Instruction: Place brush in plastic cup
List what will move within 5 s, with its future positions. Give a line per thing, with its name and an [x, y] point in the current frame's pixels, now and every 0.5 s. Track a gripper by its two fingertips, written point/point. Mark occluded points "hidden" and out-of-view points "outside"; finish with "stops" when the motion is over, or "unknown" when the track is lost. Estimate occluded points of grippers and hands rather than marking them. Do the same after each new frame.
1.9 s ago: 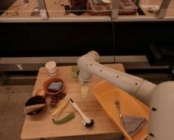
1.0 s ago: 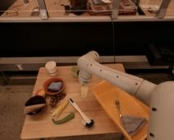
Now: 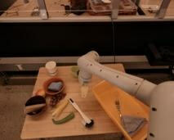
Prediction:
white dish brush: [82, 114] [82, 114] [82, 114] [82, 114] [82, 114] [82, 114] [82, 114] [81, 114] [79, 113] [77, 112] [74, 105]
robot's right gripper: [83, 96]/[80, 80] [82, 97]/[80, 81] [79, 111]/[78, 91] [78, 120]/[78, 99] [78, 120]/[79, 100] [78, 121]/[80, 102] [76, 120]/[79, 101] [77, 116]/[78, 104] [76, 111]/[76, 109] [73, 110]/[73, 108] [71, 104]/[71, 102]

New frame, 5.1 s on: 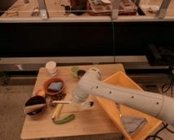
white dish brush: [74, 104] [75, 89] [78, 76] [78, 70] [74, 63] [74, 60] [71, 60] [70, 59] [68, 58] [68, 59] [68, 60]
robot's right gripper: [72, 102]/[72, 100] [73, 88]/[73, 86] [77, 75]/[77, 73] [77, 69]/[77, 67] [73, 63]/[74, 61] [73, 59]/[73, 58] [70, 59]/[71, 57] [69, 58]/[69, 56] [67, 58]/[68, 56] [67, 58]/[67, 57] [67, 60]/[68, 58]

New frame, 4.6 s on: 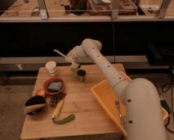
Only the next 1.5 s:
white dish brush: [68, 59] [68, 61] [68, 62] [68, 64]
robot's right gripper: [67, 58]/[67, 57] [68, 61]/[68, 59] [67, 65]/[68, 59] [66, 69]/[69, 55]

